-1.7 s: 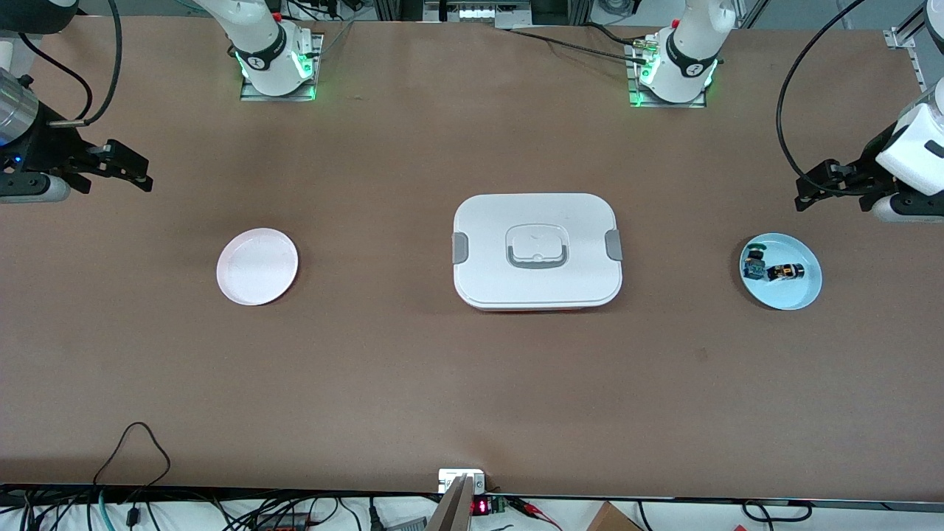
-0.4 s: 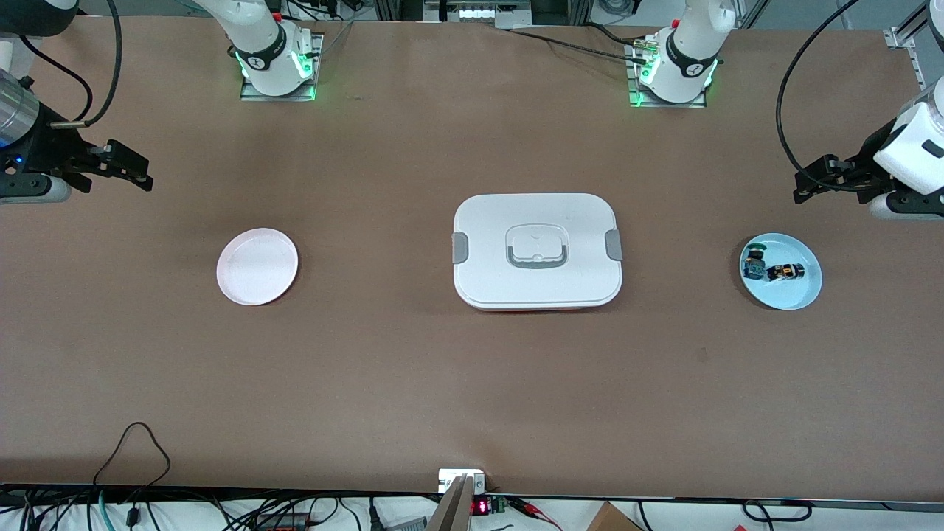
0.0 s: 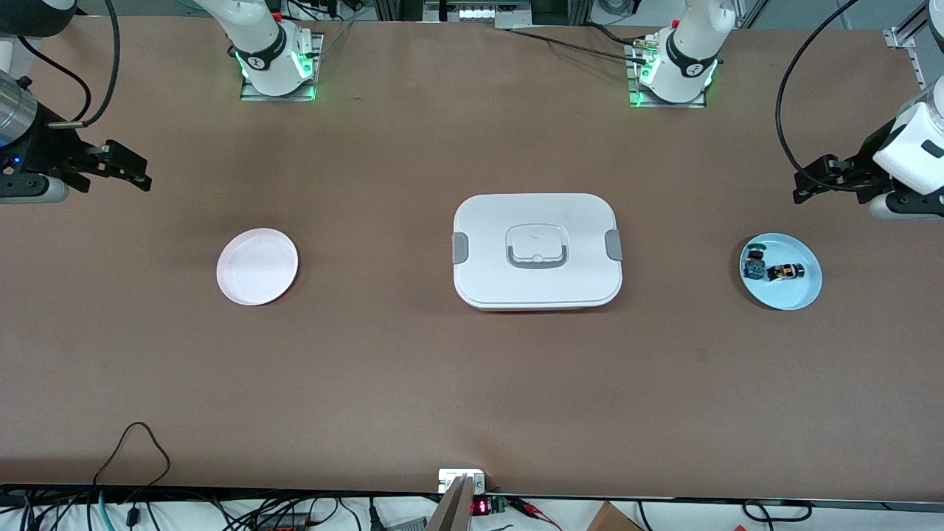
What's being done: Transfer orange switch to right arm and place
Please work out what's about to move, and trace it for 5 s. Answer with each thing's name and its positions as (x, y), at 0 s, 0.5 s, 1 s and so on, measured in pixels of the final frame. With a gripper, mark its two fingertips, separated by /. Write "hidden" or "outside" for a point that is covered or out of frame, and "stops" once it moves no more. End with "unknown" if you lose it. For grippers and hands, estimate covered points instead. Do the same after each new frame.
robot's left gripper: (797, 198)/(856, 199) (796, 198)/(855, 198) (784, 184)/(840, 184) (803, 245)/(848, 239) (791, 281)/(831, 276) (782, 277)/(820, 275) (777, 277)/(814, 276) (769, 278)/(805, 278) (767, 276)/(803, 275) stops

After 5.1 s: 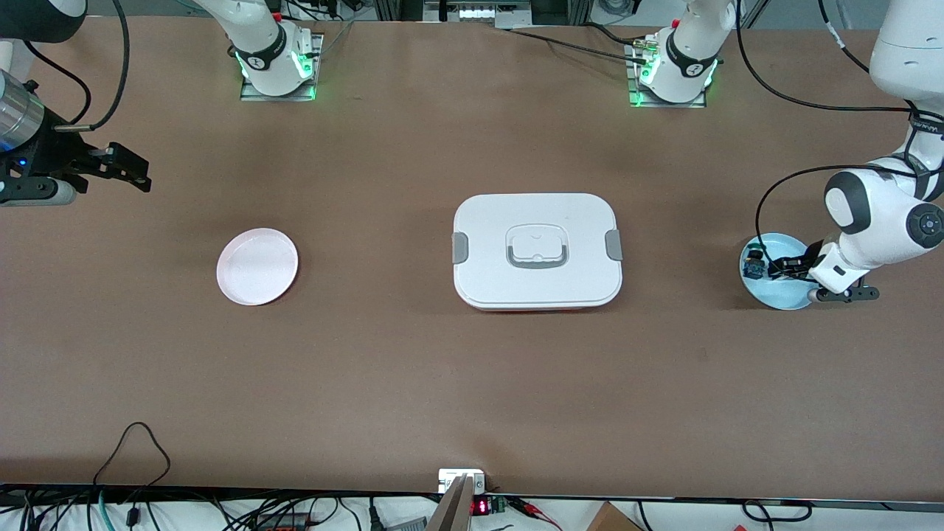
orange and black switch: (786, 270) (788, 264) (799, 249) (753, 224) (672, 191) (568, 175) (463, 181) (426, 183) stops
robot's left gripper: (772, 274)/(799, 273) (774, 267)/(801, 266) (791, 249)/(820, 251) (751, 219)/(780, 230) (657, 179)/(676, 204) (549, 147)/(557, 191) (456, 162)/(456, 206) (407, 161)/(411, 205) stops
robot's right gripper: (87, 188)/(145, 187) (87, 187)/(145, 187) (88, 187)/(145, 187) (89, 188)/(146, 187) (84, 189)/(142, 188) (125, 187)/(176, 180) (210, 173)/(250, 157) (285, 152)/(316, 127) (336, 154)/(350, 133) (367, 180)/(362, 179) (401, 188)/(393, 184)

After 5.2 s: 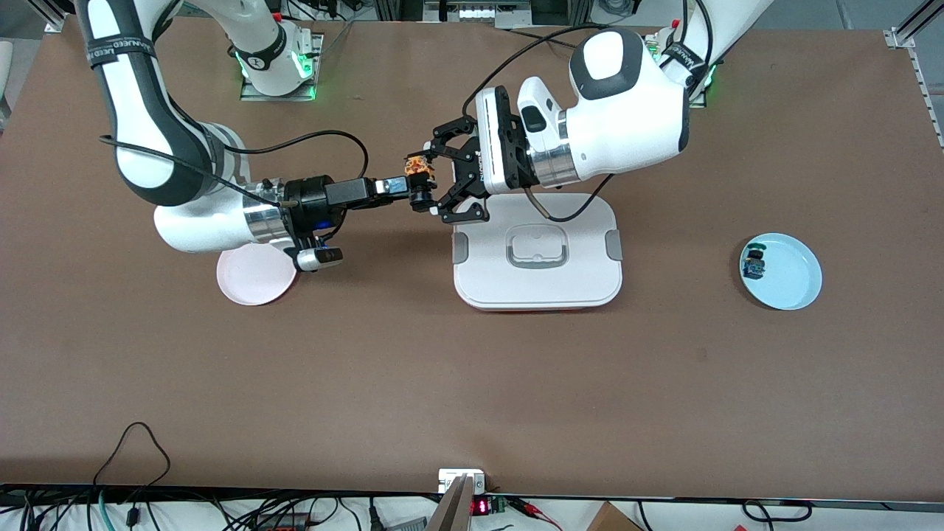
orange and black switch: (419, 183) (419, 183) (419, 183) (419, 183) (419, 183) (418, 183) (385, 190) (354, 181) (308, 187) (269, 202) (246, 232)
robot's left gripper: (410, 162)/(414, 207) (410, 162)/(414, 207) (410, 162)/(414, 206) (411, 163)/(416, 208) (413, 157)/(418, 211) (421, 157)/(427, 217) (467, 141)/(463, 203) (517, 129)/(513, 187) (588, 145)/(607, 195) (665, 177)/(709, 213) (720, 218)/(777, 233)
robot's right gripper: (415, 189)/(407, 183) (427, 186)/(414, 179) (432, 184)/(422, 177) (434, 181)/(430, 176) (433, 181)/(428, 177) (433, 182)/(427, 178) (402, 190)/(397, 185) (363, 183)/(363, 176) (320, 183)/(324, 172) (255, 206)/(263, 193) (237, 239)/(243, 224)

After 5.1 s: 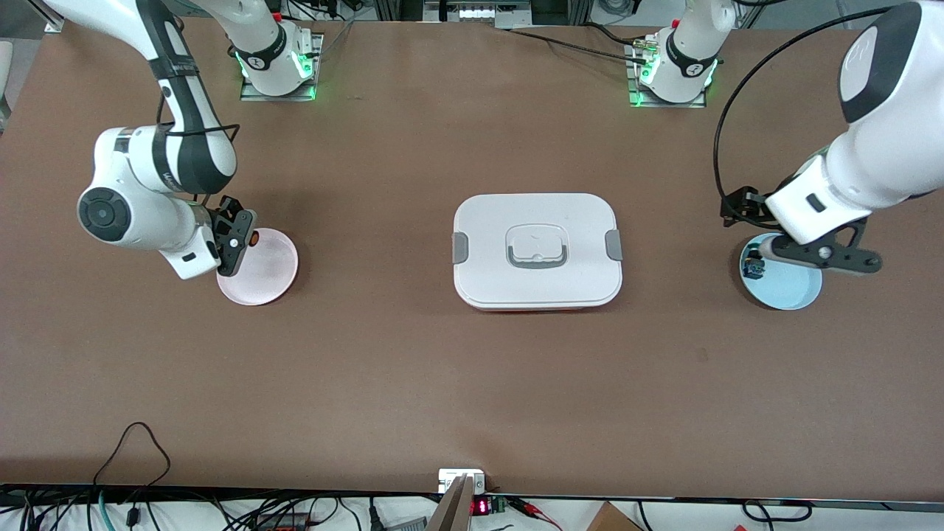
orange and black switch: (243, 236) (248, 248) (251, 252) (255, 256) stops
robot's left gripper: (726, 221)/(783, 232) (776, 207)/(837, 206) (790, 202)/(851, 200) (795, 203)/(856, 200) (786, 199)/(848, 197) (793, 194)/(855, 191) stops
robot's right gripper: (237, 242)/(243, 227) (239, 257)/(244, 243) (247, 267)/(252, 253) (253, 270)/(258, 254) (238, 278)/(250, 241) (210, 288)/(228, 246) (193, 273)/(227, 236) (179, 242)/(225, 225) (137, 244)/(186, 238) (73, 221)/(126, 222) (75, 206)/(129, 208)

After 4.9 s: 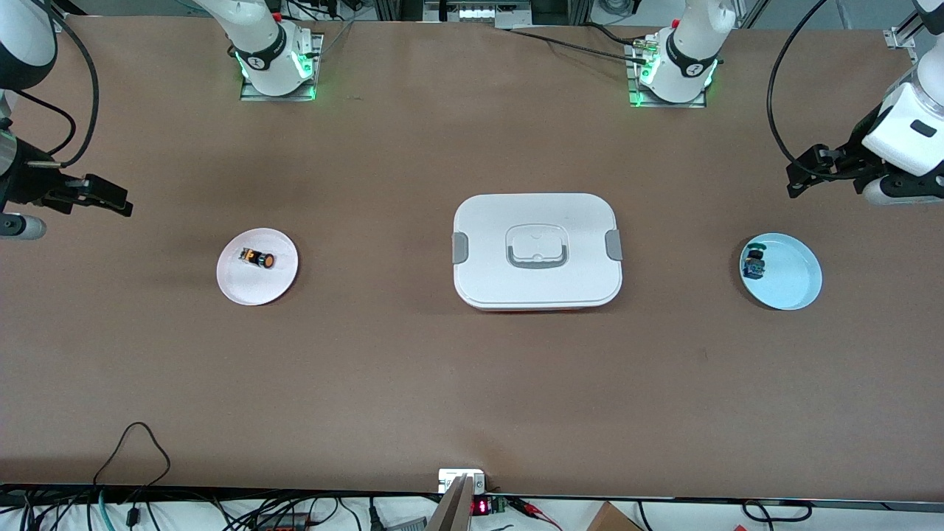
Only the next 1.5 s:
robot's right gripper: (72, 208)/(127, 211) (75, 190)/(131, 191) (68, 182)/(125, 183) (66, 166)/(124, 167)

